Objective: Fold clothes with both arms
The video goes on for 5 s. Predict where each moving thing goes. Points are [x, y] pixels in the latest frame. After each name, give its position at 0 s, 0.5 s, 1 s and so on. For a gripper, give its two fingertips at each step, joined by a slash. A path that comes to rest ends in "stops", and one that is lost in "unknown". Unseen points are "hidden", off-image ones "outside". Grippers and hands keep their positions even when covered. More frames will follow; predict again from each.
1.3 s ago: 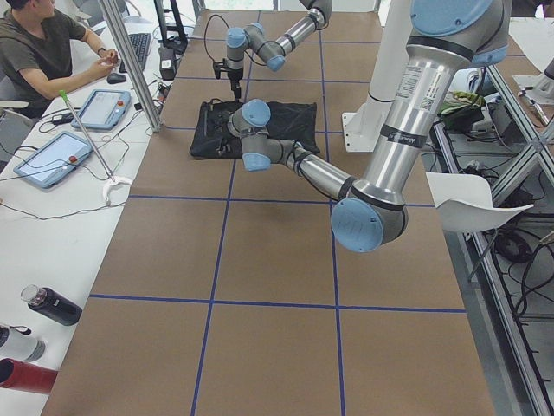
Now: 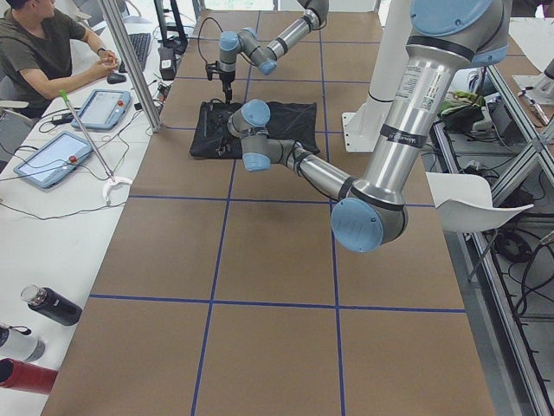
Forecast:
robot's left gripper: [218, 150]/[219, 127] [224, 139]/[225, 116] [257, 120]/[254, 97] [288, 123]/[281, 102] [305, 143]/[297, 123] [313, 151]/[306, 132] [319, 153]/[312, 135] [321, 154]/[313, 137] [321, 154]/[314, 139] [320, 153]/[315, 141] [316, 146]/[316, 145]
robot's right gripper: [228, 102]/[225, 91] [229, 91]/[227, 82] [247, 77]/[248, 70] [264, 67]/[266, 62] [270, 62]/[273, 58] stops

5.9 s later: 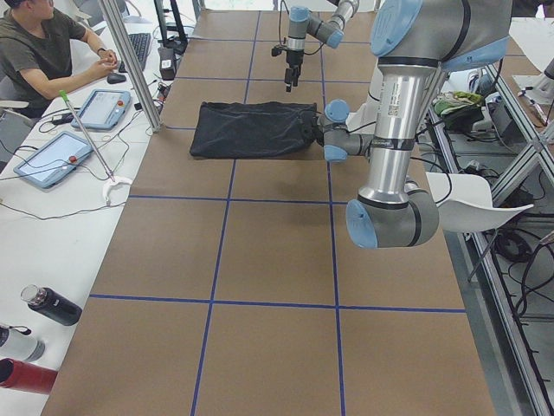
robot's right gripper: [292, 95]/[298, 89] [302, 103]/[307, 95] [303, 106]/[309, 97] [305, 108]/[311, 99] [308, 110]/[315, 101] [308, 110]/[315, 101] [308, 111]/[316, 102] [309, 111]/[315, 103] [310, 112]/[315, 106] stops

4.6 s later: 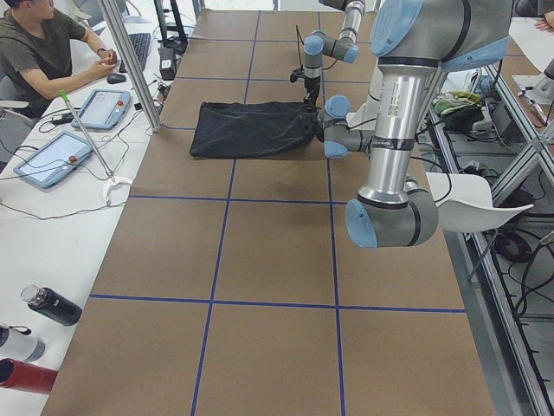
black garment: [253, 130] [252, 130] [252, 129] [256, 129] [262, 129] [268, 128] [263, 129] [255, 129] [249, 129] [245, 131] [241, 132]
robot's left gripper: [315, 133]/[315, 132] [315, 132]/[315, 132] [315, 132]/[315, 131] [316, 125]/[316, 125] [328, 121]/[327, 120] [338, 119]/[338, 119] [308, 107]/[308, 106] [262, 112]/[262, 111] [240, 125]/[240, 125] [232, 127]/[232, 127] [223, 130]/[223, 130]
robot's right gripper: [311, 112]/[315, 107] [312, 111]/[314, 109] [311, 109]/[311, 109] [313, 106]/[314, 105] [326, 97]/[326, 97] [329, 93]/[329, 93] [305, 84]/[305, 84] [274, 84]/[275, 84] [250, 87]/[250, 87] [237, 91]/[238, 91] [232, 94]/[232, 94]

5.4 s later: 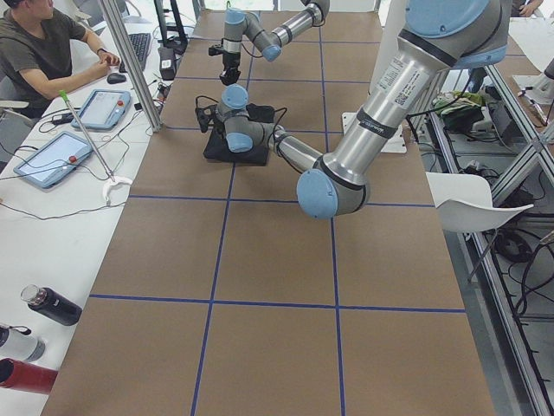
robot's left gripper: [217, 130]/[217, 130] [215, 130]/[214, 130] [213, 130]/[209, 121] [213, 136]/[206, 116] [214, 143]/[208, 123] [205, 163]/[203, 141] [194, 193]/[196, 170] [181, 211]/[190, 188] [188, 236]/[199, 213] [193, 263]/[204, 240] [193, 293]/[210, 268]
robot's right gripper: [230, 94]/[231, 93] [230, 94]/[230, 93] [226, 93]/[229, 91] [220, 89]/[231, 86] [219, 81]/[229, 77] [230, 52]/[236, 46] [242, 36]/[245, 27] [259, 21]/[258, 13] [265, 15]/[265, 8] [273, 6]/outside [279, 6]/outside

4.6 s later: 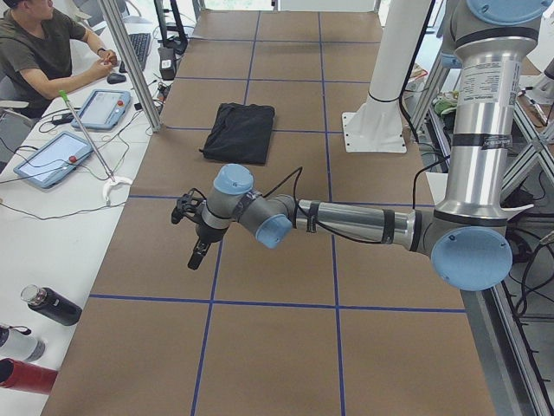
robot's left gripper: [191, 272]/[204, 249] [201, 295]/[217, 269] [222, 293]/[233, 264] [224, 292]/[234, 263] [228, 292]/[238, 263] [236, 298]/[244, 268] stops
robot's right gripper: [275, 6]/outside [280, 7]/outside [283, 9]/[285, 3] [286, 9]/[287, 3] stops

